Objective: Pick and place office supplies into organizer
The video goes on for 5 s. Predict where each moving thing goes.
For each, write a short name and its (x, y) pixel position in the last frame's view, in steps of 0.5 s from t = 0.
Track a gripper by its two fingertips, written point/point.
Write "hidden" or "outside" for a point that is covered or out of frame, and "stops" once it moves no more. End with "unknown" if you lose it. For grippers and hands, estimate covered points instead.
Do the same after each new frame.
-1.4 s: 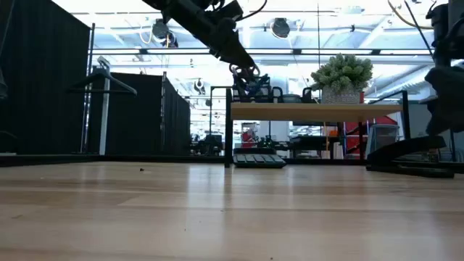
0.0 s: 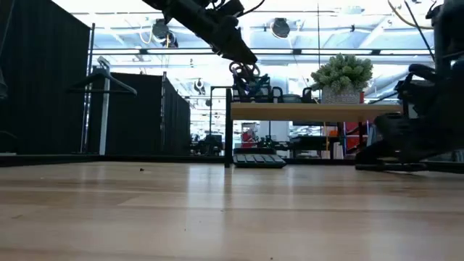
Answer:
black stapler: (390, 155) (383, 155) (377, 155) (372, 155) (370, 155) stops
right gripper: (376, 151)/(397, 152) (367, 152)/(389, 153) (359, 153)/(382, 154) (353, 154)/(377, 155) (352, 154)/(376, 156) (351, 155)/(375, 156) (351, 155)/(374, 157) (351, 156)/(374, 157) (351, 156)/(373, 157) (359, 153)/(383, 151) (368, 148)/(390, 142)

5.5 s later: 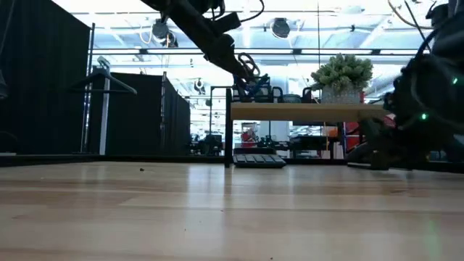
left gripper: (251, 77)/(246, 80) (254, 75)/(249, 79) (254, 75)/(249, 79) (254, 75)/(249, 79) (254, 75)/(249, 79) (254, 75)/(249, 79) (254, 75)/(249, 79) (254, 75)/(249, 79) (242, 72)/(238, 76) (228, 67)/(223, 73) (209, 62)/(204, 69)
right gripper: (364, 157)/(383, 164) (357, 157)/(376, 165) (356, 157)/(374, 165) (353, 157)/(372, 165) (356, 157)/(375, 165) (359, 156)/(380, 164) (359, 156)/(379, 164) (355, 156)/(375, 165) (343, 132)/(357, 138) (330, 101)/(335, 104) (328, 100)/(333, 104)

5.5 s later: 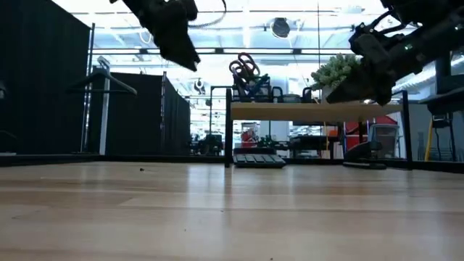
red and black scissors: (247, 75) (247, 75) (247, 75) (247, 75) (247, 75) (248, 69) (254, 32) (296, 24) (371, 72) (435, 127) hidden
left gripper: (200, 61)/(196, 71) (219, 30)/(213, 44) (225, 43)/(217, 53) (204, 49)/(198, 56) (200, 48)/(194, 54) (196, 48)/(190, 53) (196, 47)/(190, 52) (197, 47)/(190, 52) (198, 46)/(191, 51) (201, 53)/(194, 58) (202, 59)/(196, 63)
right gripper: (326, 99)/(331, 103) (307, 60)/(312, 67) (278, 16)/(289, 22) (249, 51)/(257, 54) (246, 57)/(252, 59) (244, 57)/(248, 59) outside (304, 17)/(310, 20) (349, 61)/(356, 63) (421, 118)/(429, 119) outside

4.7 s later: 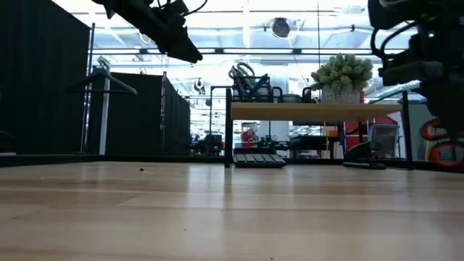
red and black scissors: (455, 145) hidden (462, 175) stops
green scissors: (247, 80) (247, 80) (247, 80) (247, 80) (247, 80) (247, 80) (246, 81) (245, 78) (243, 63) (240, 48) (272, 37)
left gripper: (202, 58)/(196, 62) (202, 60)/(196, 64) (202, 61)/(196, 65) (203, 60)/(196, 64) (200, 64)/(192, 67) (199, 67)/(191, 69) stops
right gripper: (450, 136)/(457, 138) outside outside (339, 83)/(355, 87) (275, 28)/(284, 35) (250, 48)/(258, 53) (240, 66)/(246, 70) (241, 66)/(246, 69) (240, 49)/(245, 52) (240, 32)/(244, 35) (260, 23)/(265, 25)

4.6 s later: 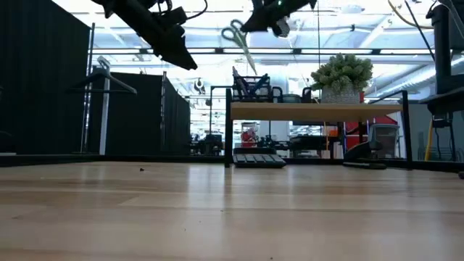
green scissors: (240, 45) (279, 35) (319, 25) (434, 80) (460, 122) hidden hidden hidden (463, 170) stops
right gripper: (240, 29)/(244, 31) (265, 22)/(270, 23) (289, 15)/(295, 15) (393, 75)/(400, 75) outside outside outside (395, 92)/(415, 94) (272, 49)/(286, 54) (234, 48)/(244, 53) (231, 65)/(239, 67)

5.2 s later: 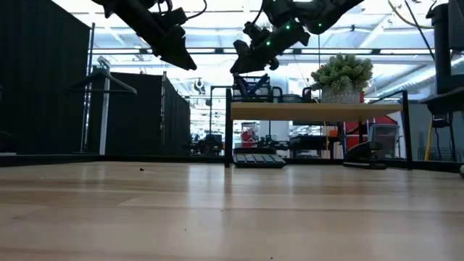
pale pink pen: (244, 85) (244, 82) (245, 62) (257, 16) (341, 81) (420, 154) (429, 173) (433, 177) stops
right gripper: (230, 71)/(236, 73) (232, 68)/(237, 69) (236, 41)/(241, 43) (246, 0)/(252, 0) outside (367, 144)/(376, 143) (373, 151)/(383, 152) (325, 102)/(339, 108) (247, 15)/(256, 22) (225, 61)/(232, 62) (226, 62)/(233, 63)

